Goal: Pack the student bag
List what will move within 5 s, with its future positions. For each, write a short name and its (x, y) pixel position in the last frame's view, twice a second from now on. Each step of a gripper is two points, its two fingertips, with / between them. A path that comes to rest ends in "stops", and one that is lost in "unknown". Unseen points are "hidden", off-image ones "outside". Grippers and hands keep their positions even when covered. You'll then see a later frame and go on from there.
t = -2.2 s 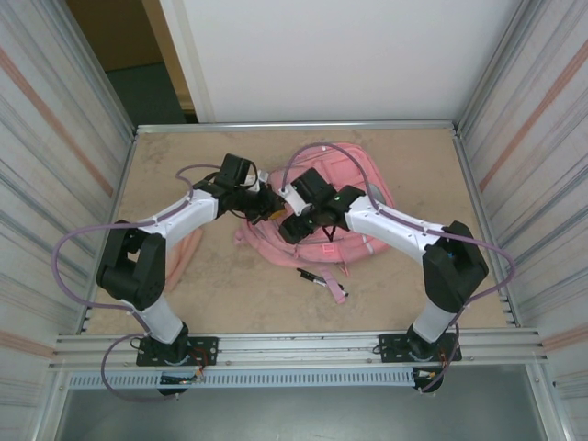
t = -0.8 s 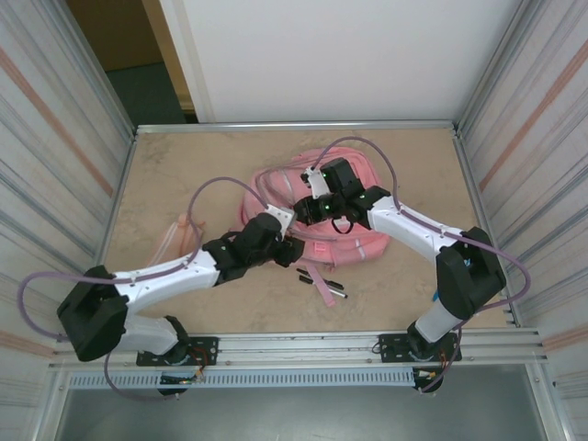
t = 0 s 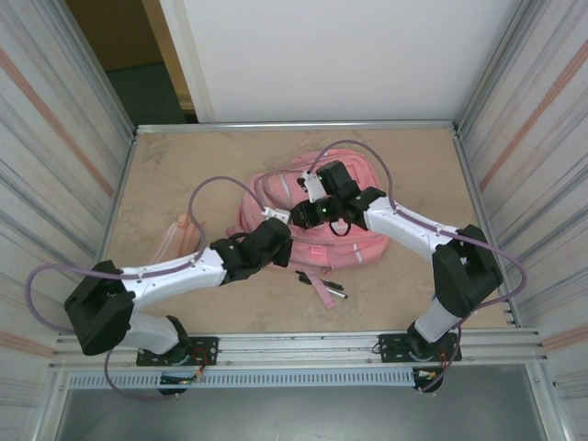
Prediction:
pink backpack: (313, 209) (317, 211) (311, 208) (303, 204) (293, 200) (294, 200) (297, 201) (298, 203) (300, 208) stops
white marker with black cap: (323, 288) (323, 288) (323, 287) (324, 286) (324, 285) (324, 285) (324, 285) (328, 285) (335, 286) (343, 286) (350, 285)
robot's left gripper: (286, 239)/(287, 240) (268, 227)/(269, 228) (280, 238)/(280, 238) (285, 239)/(286, 240) (303, 239)/(303, 239) (317, 238)/(318, 238) (318, 238)/(318, 238) (318, 241)/(318, 241) (286, 240)/(287, 240) (301, 246)/(301, 246) (317, 250)/(318, 251)
robot's right gripper: (290, 217)/(292, 217) (292, 219)/(294, 218) (290, 215)/(291, 213) (278, 215)/(280, 210) (333, 195)/(360, 201) (311, 211)/(320, 224) (312, 225)/(317, 235) (315, 231)/(317, 233) (333, 229)/(334, 230) (328, 231)/(336, 240) (323, 238)/(325, 242)

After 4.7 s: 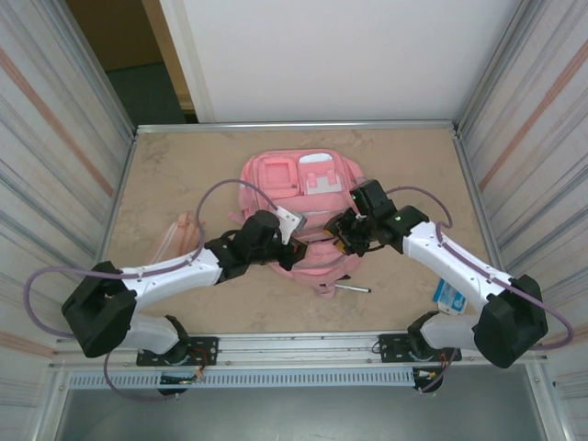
pink backpack: (302, 214) (295, 210) (288, 206) (281, 202) (279, 199) (280, 199) (280, 199) (283, 201) (287, 203) (284, 200) (281, 196)
black pen: (325, 277) (323, 270) (321, 264) (320, 258) (327, 255) (328, 256) (329, 256) (334, 258) (339, 259) stops
white marker with black cap: (345, 287) (352, 284) (358, 282) (363, 280) stops
robot's left gripper: (311, 247)/(311, 247) (316, 251)/(317, 251) (286, 244)/(286, 244) (281, 242)/(281, 242) (299, 238)/(299, 238) (304, 240)/(304, 240) (285, 239)/(285, 239) (302, 245)/(302, 245) (302, 242)/(302, 242) (278, 234)/(279, 235) (293, 238)/(301, 241)
robot's right gripper: (325, 232)/(333, 243) (322, 238)/(323, 239) (331, 228)/(331, 229) (307, 203)/(315, 212) (307, 219)/(322, 232) (309, 228)/(311, 229) (310, 227)/(312, 229) (305, 231)/(314, 244) (312, 234)/(313, 235) (319, 223)/(319, 224) (307, 224)/(307, 225)

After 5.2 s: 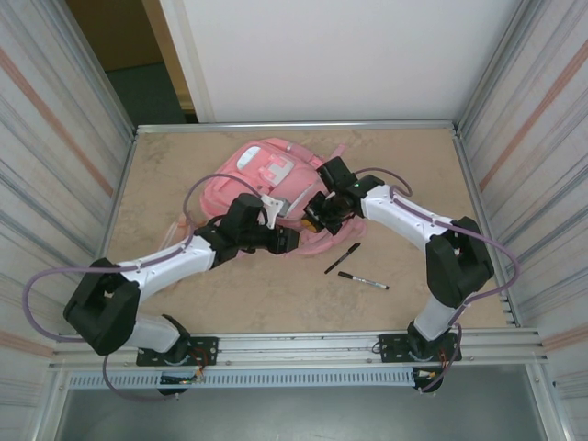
pink backpack: (279, 195) (278, 195) (276, 196) (276, 197) (276, 197) (276, 196) (265, 194) (272, 198) stops
robot's left gripper: (296, 235)/(303, 238) (281, 239)/(290, 240) (277, 237)/(287, 239) (282, 240)/(288, 241) (276, 239)/(276, 239) (272, 231)/(272, 231) (281, 227)/(281, 227) (301, 224)/(301, 224) (303, 224)/(303, 224) (277, 219)/(277, 219) (282, 231)/(290, 232)
robot's right gripper: (303, 224)/(304, 225) (301, 225)/(302, 226) (298, 227)/(299, 228) (296, 229)/(297, 230) (298, 227)/(299, 228) (307, 220)/(308, 220) (308, 198)/(317, 210) (309, 210)/(319, 224) (308, 212)/(311, 218) (312, 219)/(313, 220) (309, 221)/(309, 222)

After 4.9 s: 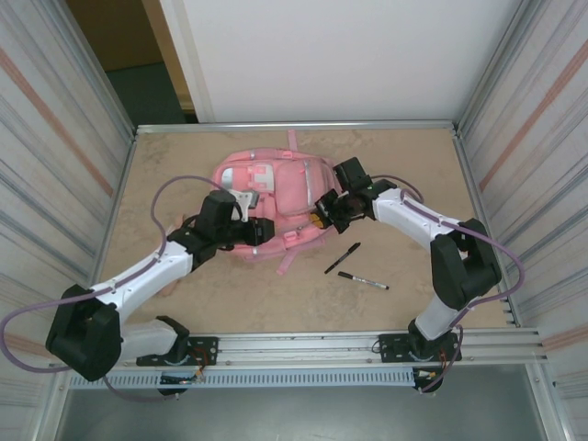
pink backpack: (276, 201) (269, 200) (269, 200) (267, 199) (266, 198) (265, 197) (262, 196) (260, 196) (258, 196) (257, 197) (253, 198)
robot's left gripper: (270, 226)/(278, 227) (293, 234)/(301, 234) (288, 233)/(300, 233) (289, 230)/(300, 231) (289, 231)/(299, 233) (275, 238)/(283, 240) (274, 225)/(286, 226) (270, 222)/(283, 218) (275, 216)/(282, 216) (267, 217)/(276, 216) (270, 226)/(278, 225)
robot's right gripper: (311, 220)/(311, 221) (302, 221)/(303, 222) (301, 221)/(302, 222) (299, 220)/(300, 221) (299, 220)/(299, 221) (294, 216)/(294, 217) (285, 212)/(285, 213) (284, 203)/(284, 204) (276, 203)/(277, 204) (276, 204)/(277, 205) (272, 205)/(273, 206)

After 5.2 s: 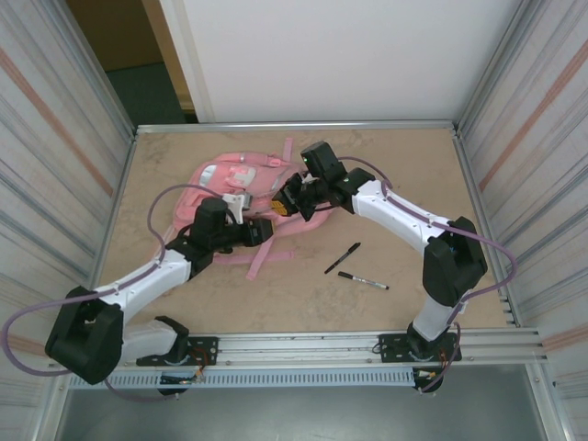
pink backpack: (251, 199) (251, 199) (251, 199) (249, 199) (248, 198) (249, 199) (250, 205) (248, 209) (251, 209) (266, 199) (277, 188)
peach pencil case: (170, 255) (170, 255) (170, 255) (170, 255) (170, 255) (170, 255) (169, 256) (166, 259) (166, 258) (175, 244) (188, 212)
robot's left gripper: (268, 224)/(276, 224) (256, 218)/(264, 220) (259, 218)/(269, 220) (261, 216)/(268, 217) (260, 216)/(262, 216) (239, 223)/(239, 223) (223, 229)/(223, 229) (204, 240)/(213, 230) (204, 248)/(216, 234) (226, 225)/(240, 216) (231, 210)/(246, 200)
robot's right gripper: (270, 206)/(270, 207) (269, 206)/(270, 207) (269, 206)/(270, 207) (268, 207)/(269, 208) (267, 209)/(267, 210) (270, 215)/(270, 216) (269, 226)/(270, 227) (259, 250)/(271, 261) (310, 202)/(327, 211) (325, 205)/(336, 210) (324, 224)/(324, 225)

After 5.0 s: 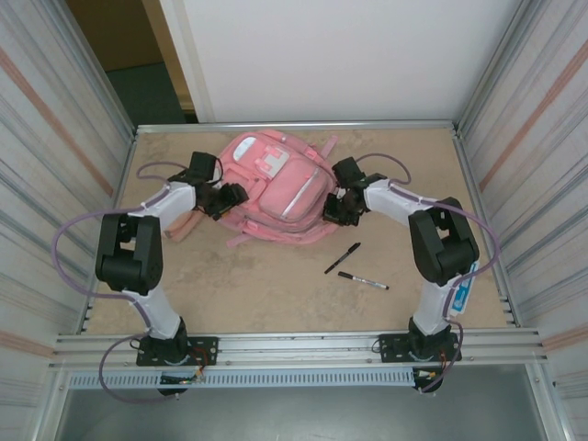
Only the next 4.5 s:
pink backpack: (277, 187) (274, 195) (286, 187) (287, 191) (282, 197) stops
peach pencil case: (188, 211) (186, 216) (197, 227) (196, 238) (191, 243) stops
robot's left gripper: (233, 208)/(248, 199) (196, 218)/(211, 205) (181, 239)/(193, 226) (179, 250)/(188, 239) (171, 261)/(182, 247) (226, 237)/(241, 229) (301, 212)/(319, 221) (304, 214)/(318, 223) (311, 213)/(312, 214) (294, 175)/(295, 176)
robot's right gripper: (326, 220)/(326, 220) (329, 225)/(329, 225) (348, 181)/(349, 181) (356, 190)/(356, 190) (334, 222)/(334, 222) (322, 234)/(331, 240) (372, 205)/(387, 219) (401, 227)/(418, 242) (400, 233)/(417, 247) (388, 236)/(406, 251)

